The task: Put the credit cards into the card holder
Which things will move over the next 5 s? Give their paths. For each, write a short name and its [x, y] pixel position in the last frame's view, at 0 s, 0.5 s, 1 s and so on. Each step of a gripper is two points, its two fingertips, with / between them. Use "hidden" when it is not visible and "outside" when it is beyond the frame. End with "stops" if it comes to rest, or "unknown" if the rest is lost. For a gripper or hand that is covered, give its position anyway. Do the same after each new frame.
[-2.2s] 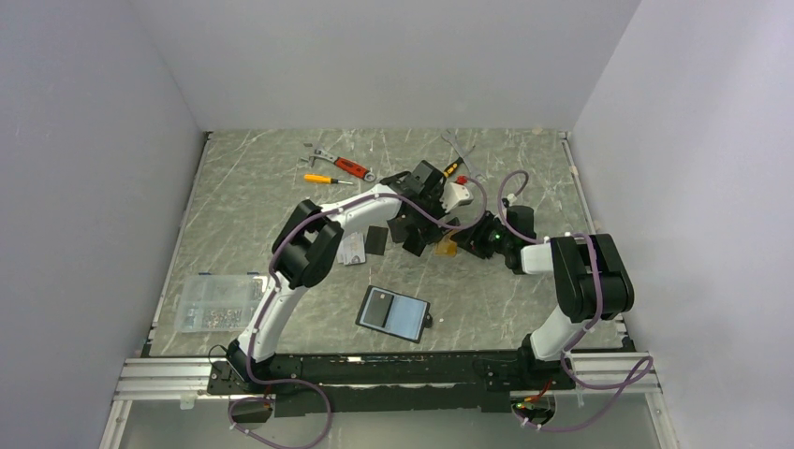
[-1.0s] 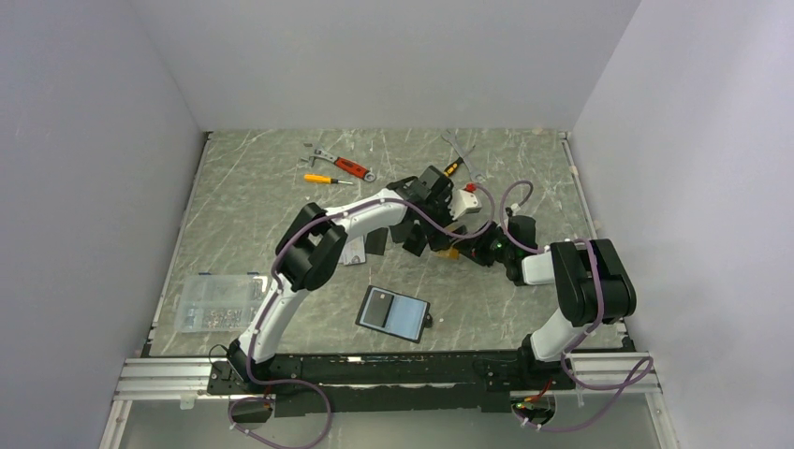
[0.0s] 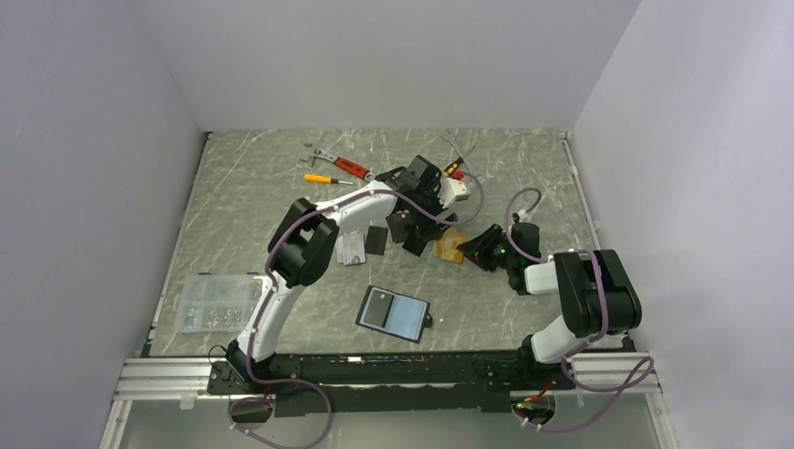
orange credit card: [453, 248] [453, 249] [455, 247] [460, 242] [451, 239] [435, 236] [432, 230] [427, 223] [426, 223] [422, 249] [419, 276]
robot's left gripper: [429, 213]/[440, 239] [433, 217]/[443, 244] [437, 217]/[446, 245] [412, 203]/[426, 228] [418, 204]/[429, 220] [420, 228]/[423, 231] [422, 225]/[424, 227] [423, 225]/[423, 225] [423, 225]/[423, 225] [421, 229]/[421, 229] [395, 256]/[397, 264]
robot's right gripper: [459, 247]/[463, 251] [458, 249]/[460, 251] [457, 249]/[458, 252] [466, 244]/[466, 244] [456, 241]/[456, 241] [440, 239]/[440, 239] [439, 231]/[439, 231] [432, 228]/[432, 228] [425, 225]/[427, 225] [426, 219]/[426, 219] [413, 281]/[413, 281]

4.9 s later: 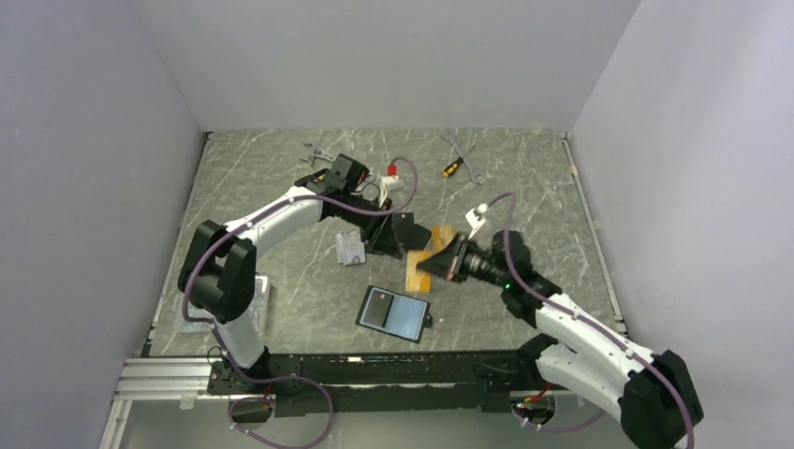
orange credit card: [418, 272] [424, 317] [426, 338] stops
robot's left gripper: [401, 250]/[403, 257] [375, 301]/[375, 313] [370, 297]/[369, 308] stops
robot's right gripper: [418, 265]/[418, 265] [425, 329]/[425, 329] stops

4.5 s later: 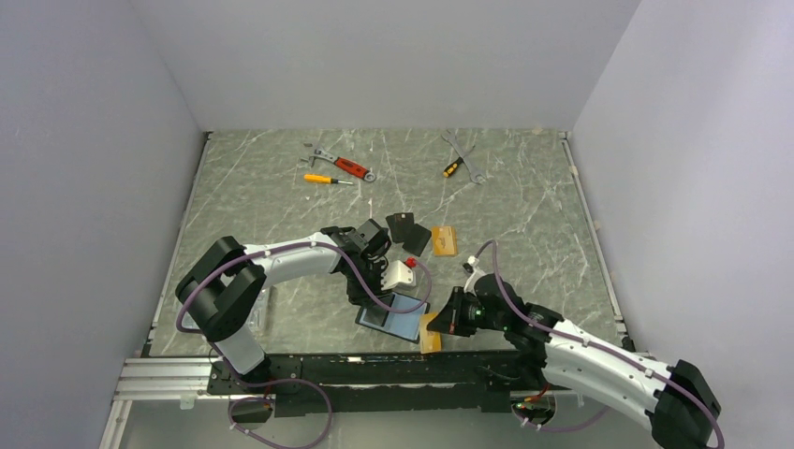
orange credit card: [431, 334] [429, 336] [428, 339] [427, 339] [422, 339] [415, 335] [409, 327] [404, 322] [402, 320] [400, 319] [412, 316]
robot's left gripper: [369, 298]/[369, 307] [369, 298]/[369, 306] [369, 298]/[368, 306] [368, 298]/[368, 306] [368, 299]/[367, 306] [373, 294]/[373, 302] [384, 301]/[383, 309] [377, 291]/[376, 299] [380, 297]/[379, 305] [380, 315]/[379, 323] [384, 313]/[384, 320]
robot's right gripper: [429, 326]/[429, 326] [426, 329]/[426, 329] [427, 331]/[427, 331] [425, 332]/[425, 332] [420, 332]/[420, 332] [413, 327]/[413, 327] [407, 319]/[407, 319] [396, 310]/[396, 310] [394, 308]/[394, 308] [394, 306]/[394, 306] [409, 306]/[409, 306]

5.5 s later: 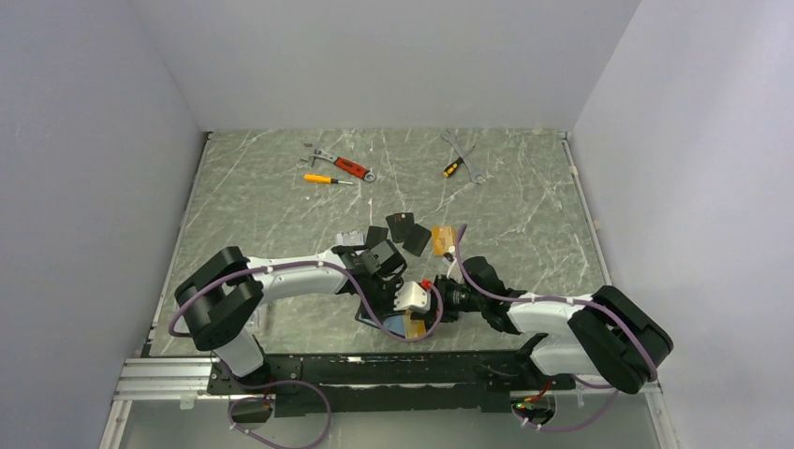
orange credit card: [416, 321] [417, 321] [408, 316] [395, 311] [389, 310] [408, 317] [411, 310] stops
robot's left gripper: [384, 313]/[383, 319] [383, 313]/[382, 319] [376, 306]/[375, 319] [359, 276]/[358, 294] [356, 286]/[352, 301] [365, 295]/[360, 309] [371, 308]/[366, 320] stops
robot's right gripper: [412, 315]/[412, 315] [413, 315]/[413, 315] [409, 318]/[409, 318] [394, 301]/[394, 301] [383, 299]/[383, 300] [403, 316]/[404, 316] [406, 305]/[407, 305] [412, 296]/[412, 296] [408, 298]/[408, 298] stops

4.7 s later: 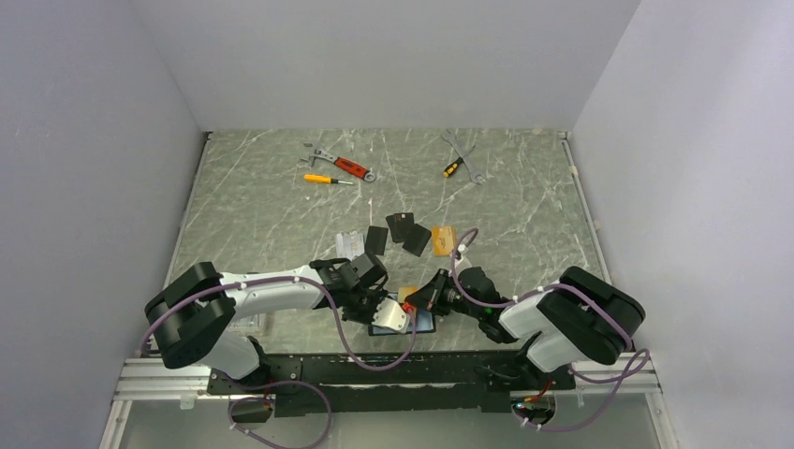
orange credit card: [408, 305] [407, 309] [405, 310] [402, 310] [397, 311] [395, 311] [394, 311] stops
robot's right gripper: [406, 298]/[406, 298] [404, 305]/[404, 305] [404, 308]/[404, 308] [398, 307]/[399, 307] [398, 308]/[398, 308] [398, 302]/[412, 306] [393, 306]/[405, 308] [395, 309]/[406, 310] [408, 317]/[408, 317] [398, 316]/[398, 316] [402, 312]/[402, 312]

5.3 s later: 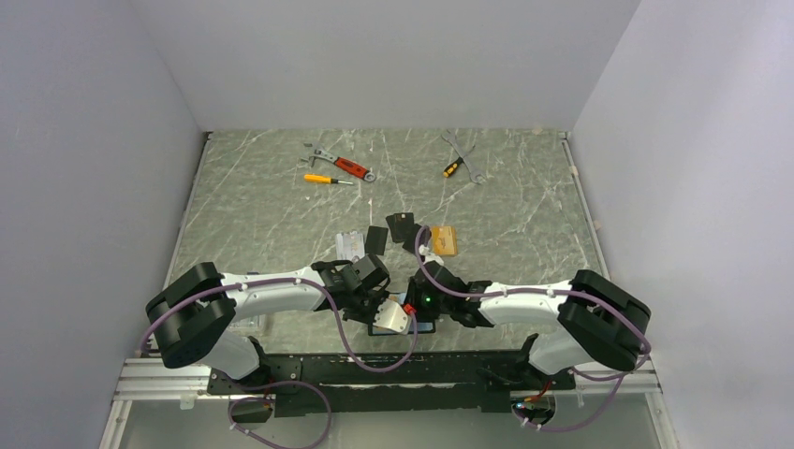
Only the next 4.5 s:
silver credit card: [351, 249] [351, 249] [351, 249] [351, 249] [351, 249] [351, 249] [351, 249] [350, 250] [349, 253] [336, 257]
robot's left gripper: [370, 313]/[369, 315] [359, 304]/[355, 316] [334, 207]/[340, 244] [300, 188]/[319, 218] [322, 202]/[343, 223] [320, 216]/[340, 234] [324, 222]/[341, 244] [325, 219]/[341, 242] [317, 214]/[336, 237] [326, 213]/[347, 232]
robot's right gripper: [398, 315]/[398, 315] [402, 310]/[404, 310] [425, 266]/[450, 272] [444, 249]/[468, 261] [418, 242]/[435, 248] [365, 236]/[376, 240] [355, 242]/[362, 244] [360, 248]/[361, 248] [360, 247]/[360, 247] [365, 242]/[365, 242]

